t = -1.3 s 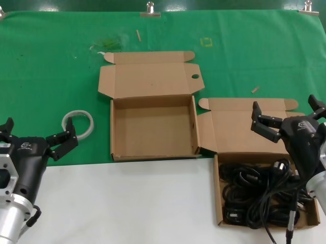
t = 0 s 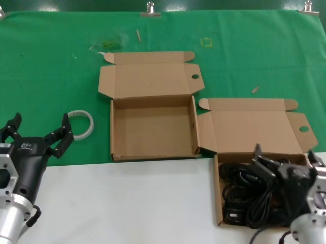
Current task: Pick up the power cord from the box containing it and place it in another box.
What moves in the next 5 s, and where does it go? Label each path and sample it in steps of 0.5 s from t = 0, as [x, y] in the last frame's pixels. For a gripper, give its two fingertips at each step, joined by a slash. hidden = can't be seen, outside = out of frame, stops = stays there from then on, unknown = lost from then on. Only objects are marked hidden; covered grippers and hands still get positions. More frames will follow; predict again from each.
bundled black power cord: [267, 194] [267, 194] [268, 193] [269, 194] [272, 170] [252, 129] [197, 118] [153, 111] [151, 119] stops
robot's left gripper: [22, 110]/[68, 112] [33, 108]/[60, 109] [42, 106]/[52, 107] [45, 106]/[49, 106] stops
robot's right gripper: [259, 147]/[309, 154] [267, 155]/[311, 169] [262, 158]/[294, 170] [272, 163]/[289, 169] [282, 147]/[294, 152] [260, 69]/[271, 72] [192, 69]/[200, 73] [157, 82]/[164, 85] [157, 92]/[166, 95] [174, 70]/[190, 76] [204, 2]/[246, 2]

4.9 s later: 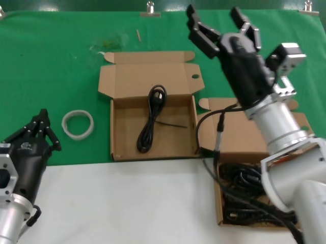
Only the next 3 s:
robot's left gripper: [45, 106]/[49, 106] [45, 106]/[49, 106] [40, 107]/[54, 107] [28, 109]/[64, 110] [21, 111]/[69, 113] [15, 113]/[72, 116] [15, 113]/[72, 116]
robot's right gripper: [198, 7]/[234, 8] [210, 7]/[262, 5] [218, 34]/[270, 31] [228, 58]/[280, 54] [239, 79]/[291, 74] [251, 97]/[304, 91] [259, 108]/[313, 102]

